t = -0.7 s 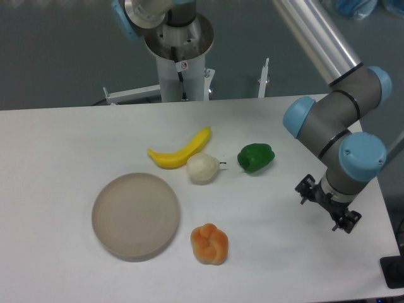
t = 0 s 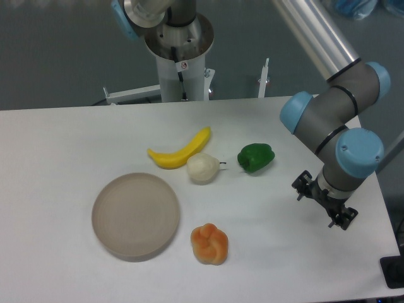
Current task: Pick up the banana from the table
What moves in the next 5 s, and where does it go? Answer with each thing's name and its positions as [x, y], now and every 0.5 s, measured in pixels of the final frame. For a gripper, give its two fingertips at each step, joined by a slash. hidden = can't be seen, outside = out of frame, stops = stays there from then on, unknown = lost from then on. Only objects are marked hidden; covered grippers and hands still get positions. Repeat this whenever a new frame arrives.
yellow banana: [181, 151] [181, 151] [181, 151] [181, 151] [181, 151] [181, 151] [181, 151] [181, 151] [184, 149] [187, 147] [211, 161]
gripper: [331, 224]/[302, 200] [288, 190]/[263, 165] [227, 151]/[205, 127] [213, 141]/[188, 122] [208, 135]/[181, 118] [208, 140]/[182, 124] [208, 145]/[183, 130] [206, 147]/[185, 134] [200, 144]/[193, 140] [208, 140]/[203, 137] [230, 134]/[225, 131]

